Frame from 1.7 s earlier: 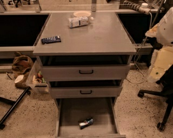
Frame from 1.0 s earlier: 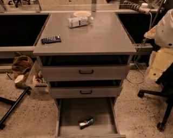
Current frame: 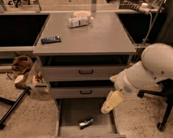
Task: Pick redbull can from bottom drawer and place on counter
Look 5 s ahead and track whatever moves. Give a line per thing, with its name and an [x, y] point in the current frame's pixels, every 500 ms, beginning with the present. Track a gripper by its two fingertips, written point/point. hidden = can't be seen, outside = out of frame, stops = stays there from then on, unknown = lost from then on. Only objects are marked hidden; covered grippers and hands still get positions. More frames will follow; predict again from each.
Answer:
robot gripper: [110, 78]/[103, 112] [109, 77]/[101, 110] [107, 81]/[99, 111] [105, 87]/[96, 114] [103, 90]/[94, 117] [100, 94]/[93, 118] [99, 97]/[91, 119] [97, 103]/[89, 122] [97, 104]/[88, 124] [97, 104]/[87, 124] [97, 104]/[85, 122]

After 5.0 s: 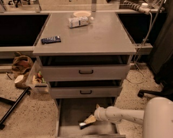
robot gripper: [97, 104]/[85, 122] [97, 103]/[85, 122] [96, 103]/[86, 122] [96, 103]/[88, 122] [95, 103]/[90, 122] [94, 103]/[91, 123] [93, 103]/[91, 123] [94, 105]/[92, 124] [96, 110]/[95, 127] [95, 111]/[95, 129] [95, 111]/[95, 129]

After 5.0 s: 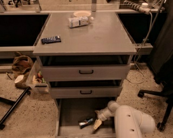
blue and silver Red Bull can: [86, 123] [86, 123] [86, 123] [86, 123] [86, 124] [86, 123] [88, 117] [91, 111] [93, 107] [95, 105] [97, 98]
robot gripper: [95, 111]/[95, 129] [89, 111]/[90, 129] [86, 112]/[89, 130] [86, 113]/[89, 132] [86, 116]/[87, 130] [86, 117]/[86, 127] [88, 112]/[88, 120] [91, 107]/[91, 114] [94, 103]/[94, 111] [96, 100]/[96, 108] [98, 93]/[98, 102]

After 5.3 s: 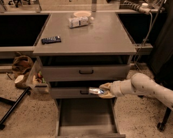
blue and silver Red Bull can: [98, 91] [99, 90] [99, 82] [95, 68] [81, 47] [78, 47] [82, 44] [88, 42] [89, 43] stops
robot gripper: [99, 87]/[99, 96] [100, 86]/[100, 95] [101, 77]/[101, 88] [96, 60]/[97, 74] [82, 38]/[83, 54] [79, 37]/[80, 54] [83, 35]/[84, 51] [90, 34]/[90, 48] [92, 36]/[90, 48] stops

